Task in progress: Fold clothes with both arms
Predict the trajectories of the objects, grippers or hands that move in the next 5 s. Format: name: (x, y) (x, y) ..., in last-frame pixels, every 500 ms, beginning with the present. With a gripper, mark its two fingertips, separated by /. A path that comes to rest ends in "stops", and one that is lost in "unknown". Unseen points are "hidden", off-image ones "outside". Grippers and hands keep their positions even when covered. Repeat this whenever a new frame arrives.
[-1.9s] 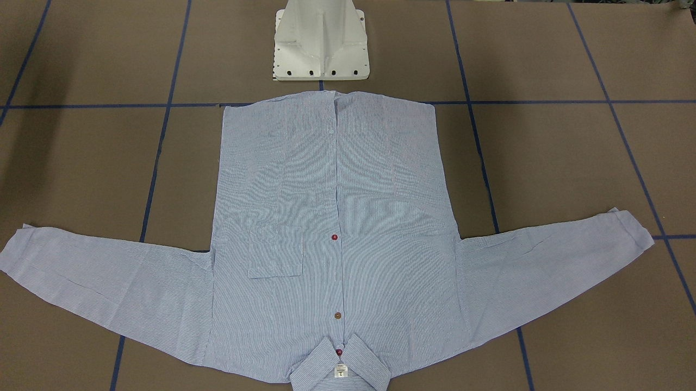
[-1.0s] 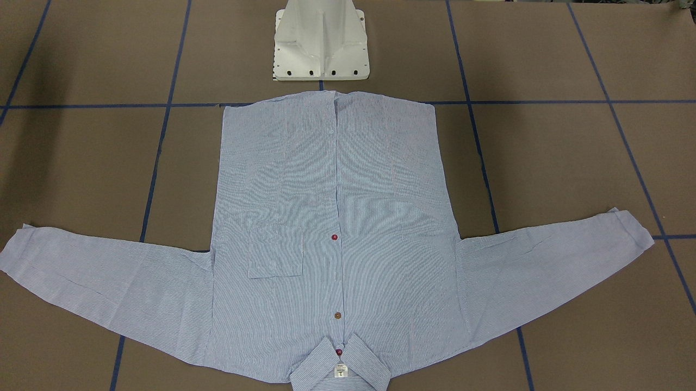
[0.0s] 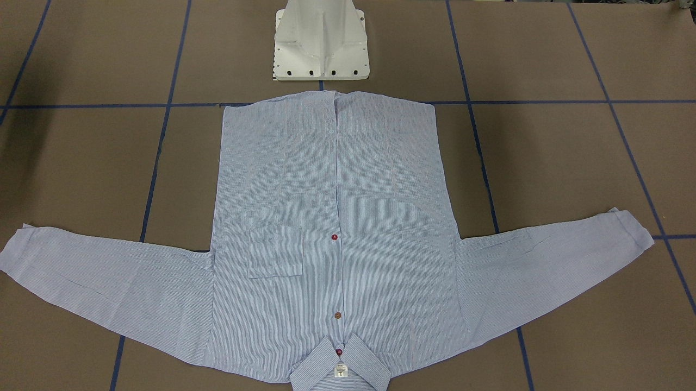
light blue striped shirt: (329, 252) (329, 252) (329, 252) (329, 252) (331, 252) (334, 253) (336, 254) (347, 254) (364, 253) (367, 252) (370, 251)
robot's right gripper: outside outside (30, 233)/outside (30, 236)/(3, 235) (29, 237)/(12, 237) (24, 237)/(24, 237) (42, 248)/(42, 248) (144, 261)/(144, 261) (285, 233)/(285, 233) (357, 219)/(357, 219) (375, 220)/(375, 220)

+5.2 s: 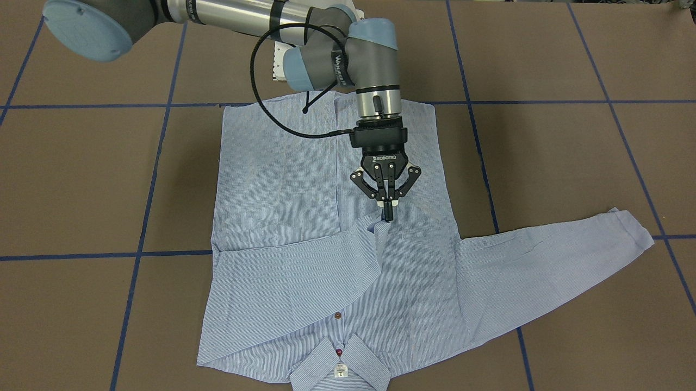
light blue striped shirt: (372, 251) (372, 251) (372, 251) (372, 251) (372, 251) (372, 251) (372, 251) (371, 251) (370, 250) (368, 250) (358, 249)
robot's left gripper: outside outside outside outside outside/(668, 189) (670, 214)/(635, 205) (650, 215)/(624, 211) (640, 219)/(616, 215) (625, 220)/(625, 220) (605, 212)/(605, 212) (561, 219)/(561, 219)
robot's right gripper: (390, 220)/(390, 220) (423, 218)/(393, 216) (374, 248)/(323, 242) (210, 241)/(152, 245) (50, 208)/outside outside outside stops

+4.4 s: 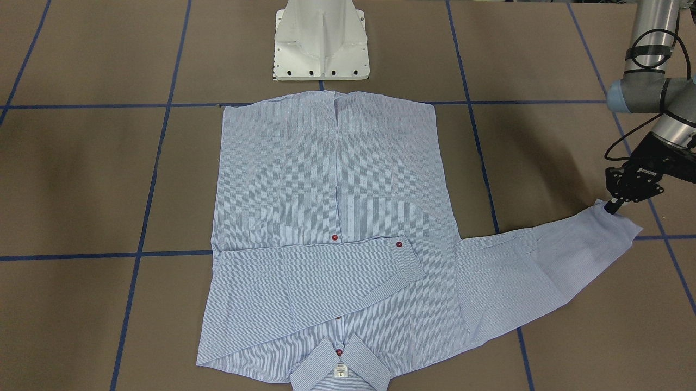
light blue striped shirt: (370, 250) (359, 249) (349, 248) (342, 247) (339, 246) stops
robot's left gripper: (609, 212)/(609, 212) (573, 217)/(573, 217) (441, 224)/(441, 224) (327, 222)/(326, 222) (288, 220)/(288, 220) (282, 204)/(265, 193) (305, 187)/(272, 163) (355, 161)/(323, 137) (428, 137)/(396, 118) (455, 127)/(423, 118) (453, 121)/(422, 117)
robot's right gripper: outside outside outside outside outside outside (19, 162)/outside (134, 135)/(87, 144) (194, 105)/(153, 109) (208, 95)/(170, 97) (209, 94)/(171, 97)

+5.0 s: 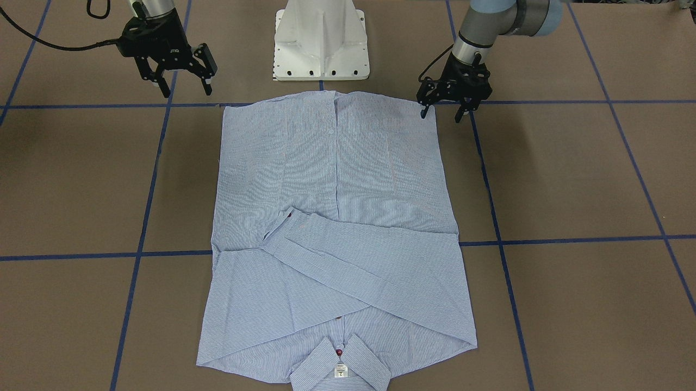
robot's left gripper: (453, 121)/(422, 117) (435, 114)/(411, 113) (434, 112)/(411, 111) (436, 112)/(413, 111) (433, 113)/(416, 112) (431, 111)/(430, 111) (433, 105)/(433, 105) stops
robot's right gripper: (209, 94)/(171, 97) (209, 94)/(171, 97) (209, 94)/(171, 97) (209, 94)/(171, 97) (209, 94)/(171, 97) (211, 93)/(173, 96) (219, 93)/(183, 94) (220, 101)/(189, 100) (232, 103)/(209, 102) (232, 109)/(219, 108) (229, 113)/(216, 112)

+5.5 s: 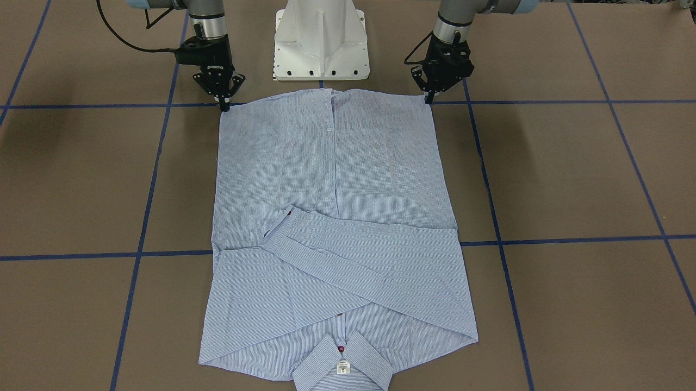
light blue striped shirt: (335, 242) (329, 219) (323, 195) (317, 171) (318, 189) (320, 209) (321, 227) (322, 239) stops
robot's left gripper: (428, 104)/(427, 104) (424, 101)/(424, 100) (416, 57)/(416, 57) (419, 34)/(418, 34) (421, 83)/(421, 83) (441, 130)/(441, 130) (440, 191)/(440, 191) (440, 224)/(440, 224) (439, 239)/(439, 239) (447, 248)/(447, 248) (455, 255)/(440, 252)
robot's right gripper: (228, 111)/(224, 111) (225, 107)/(225, 107) (206, 48)/(205, 48) (193, 35)/(193, 35) (193, 78)/(193, 78) (172, 127)/(171, 127) (188, 215)/(188, 215) (183, 248)/(183, 248) (182, 255)/(181, 255) (181, 262)/(180, 262) (193, 278)/(182, 277)

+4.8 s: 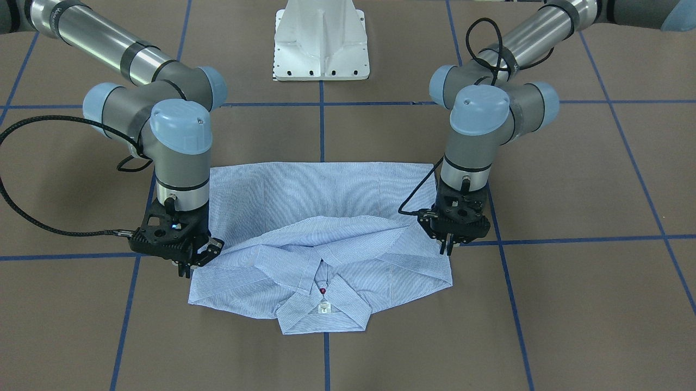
light blue striped shirt: (322, 239) (321, 239) (320, 239) (320, 239) (320, 239) (320, 239) (323, 239) (331, 240) (339, 241) (359, 254) (380, 267)
robot's left gripper: (447, 252)/(444, 251) (481, 261)/(443, 251) (488, 248)/(445, 235) (469, 208)/(432, 196) (448, 176)/(419, 166) (434, 168)/(417, 163) (427, 167)/(421, 165) (433, 165)/(433, 165) (492, 206)/(492, 206) (534, 303)/(534, 302) (538, 343)/(535, 342)
robot's right gripper: (189, 274)/(186, 273) (197, 282)/(161, 278) (192, 269)/(144, 266) (189, 263)/(141, 260) (189, 263)/(141, 260) (190, 262)/(141, 260) (190, 261)/(141, 259) (197, 257)/(149, 255) (224, 239)/(177, 238) (257, 215)/(212, 215) (285, 198)/(242, 198)

